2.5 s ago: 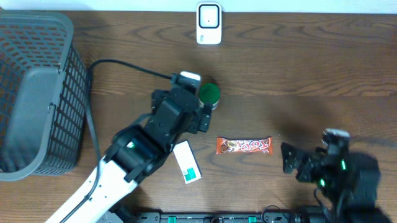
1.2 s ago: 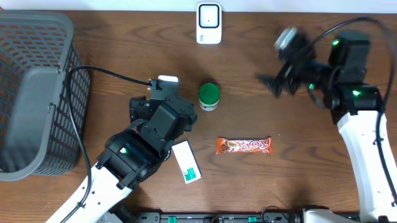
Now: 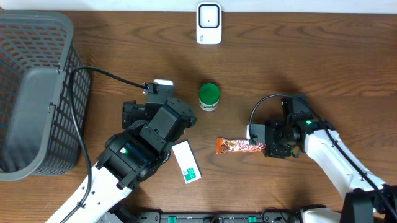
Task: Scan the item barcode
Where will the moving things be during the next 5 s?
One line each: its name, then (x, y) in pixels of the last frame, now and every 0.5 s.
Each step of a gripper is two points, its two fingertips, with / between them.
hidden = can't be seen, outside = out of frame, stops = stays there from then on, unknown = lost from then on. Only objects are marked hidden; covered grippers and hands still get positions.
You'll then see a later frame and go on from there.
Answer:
orange-red candy bar: (244, 146) (244, 146) (237, 151) (222, 144) (231, 94) (239, 44) (223, 53) (215, 99) (217, 114) (220, 115) (220, 109)
robot's left gripper: (137, 101)/(173, 104) (137, 101)/(173, 104) (137, 103)/(173, 106) (133, 108)/(169, 112) stops
robot's right gripper: (264, 150)/(265, 130) (258, 159)/(257, 140) (252, 155)/(252, 152) (234, 154)/(235, 151) (229, 117)/(230, 115) (244, 54)/(244, 52) (220, 73)/(220, 71) (221, 117)/(221, 118) (223, 128)/(223, 129) (226, 124)/(226, 127) (226, 121)/(226, 124)

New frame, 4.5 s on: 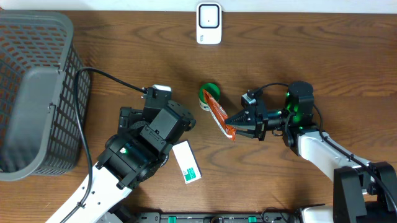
orange-red candy bar: (220, 115) (220, 109) (220, 104) (221, 84) (217, 69) (209, 47) (203, 23) (201, 15) (201, 17) (213, 31) (256, 55)
robot's right gripper: (226, 124)/(226, 127) (226, 121)/(226, 124) (227, 118)/(226, 118) (224, 98)/(224, 99) (214, 92)/(216, 91) (222, 54)/(225, 52) (208, 26)/(210, 24) (204, 22)/(207, 20) (209, 22)/(211, 20) (213, 37)/(215, 35) (260, 63)/(264, 62)

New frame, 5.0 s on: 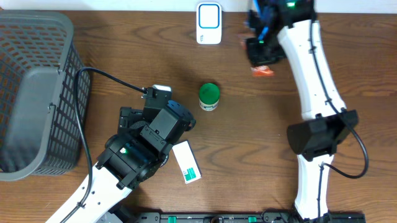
orange-red candy bar: (256, 55) (335, 68) hidden hidden hidden hidden hidden (396, 170) stops
white jar with green lid: (209, 97) (209, 97) (209, 97) (209, 97) (209, 97) (209, 97) (209, 97) (209, 97) (210, 99) (214, 102) (227, 108)
robot's left gripper: (133, 108)/(169, 112) (133, 108)/(169, 112) (133, 108)/(169, 112) (133, 108)/(169, 112) (133, 108)/(169, 112) (135, 105)/(171, 109) (116, 119)/(154, 120) (94, 133)/(134, 131) stops
robot's right gripper: (260, 63)/(264, 62) (341, 80)/(346, 81) outside outside (322, 60)/(346, 79) (215, 66)/(242, 82) (200, 85)/(221, 104) (196, 93)/(214, 114) (200, 101)/(212, 114) (205, 112)/(222, 115) (221, 120)/(240, 115)

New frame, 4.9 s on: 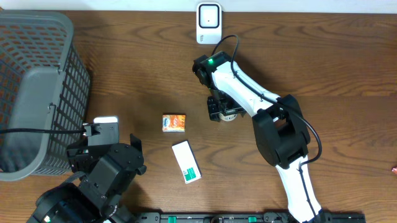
white jar with green lid: (228, 108) (225, 108) (226, 107) (224, 108) (223, 109) (222, 110) (226, 117) (224, 117) (216, 108) (213, 63) (213, 32)
robot's right gripper: (221, 120)/(241, 116) (216, 119)/(238, 115) (217, 109)/(241, 107) (212, 109)/(234, 108) (214, 112)/(234, 114) (215, 112)/(232, 115) (214, 122)/(231, 124) (216, 129)/(232, 133) (204, 106)/(217, 107) (204, 60)/(220, 57) (206, 26)/(223, 23)

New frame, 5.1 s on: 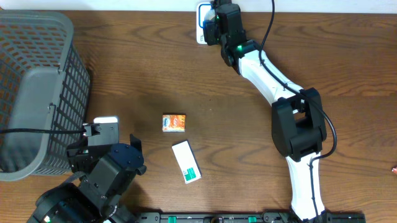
white jar with green lid: (213, 26) hidden hidden hidden (367, 76) (372, 83) (381, 96) (389, 108) stops
robot's left gripper: (92, 136)/(133, 134) (92, 136)/(133, 134) (92, 136)/(133, 134) (92, 136)/(133, 134) (92, 136)/(133, 134) (92, 136)/(133, 134) (92, 136)/(133, 134) (92, 136)/(133, 134) (92, 136)/(133, 134) (89, 132)/(130, 128) (62, 131)/(102, 115)
robot's right gripper: (206, 20)/(223, 17) (205, 14)/(222, 10) (206, 16)/(223, 12) (237, 28)/(256, 23) (332, 64)/(352, 70) (379, 96)/(394, 108) (388, 102)/outside (386, 58)/outside (263, 65)/(291, 71) (207, 120)/(233, 113) (184, 155)/(210, 142)

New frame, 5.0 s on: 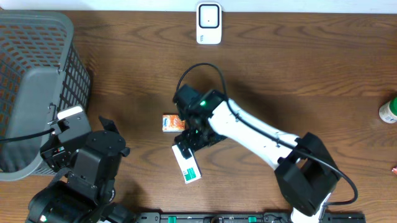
white and green flat box: (187, 162) (187, 162) (187, 162) (192, 161) (197, 161) (204, 149) (209, 135) (210, 119) (216, 95) (238, 61) (236, 45)
robot's right gripper: (184, 155)/(210, 142) (176, 174)/(202, 161) (177, 169)/(199, 160) (189, 170)/(204, 164) (194, 169)/(204, 165) (207, 162)/(216, 159) (208, 147)/(213, 145) (211, 134)/(213, 131) (218, 105)/(224, 100) (237, 68)/(246, 64) (238, 46)/(246, 42)

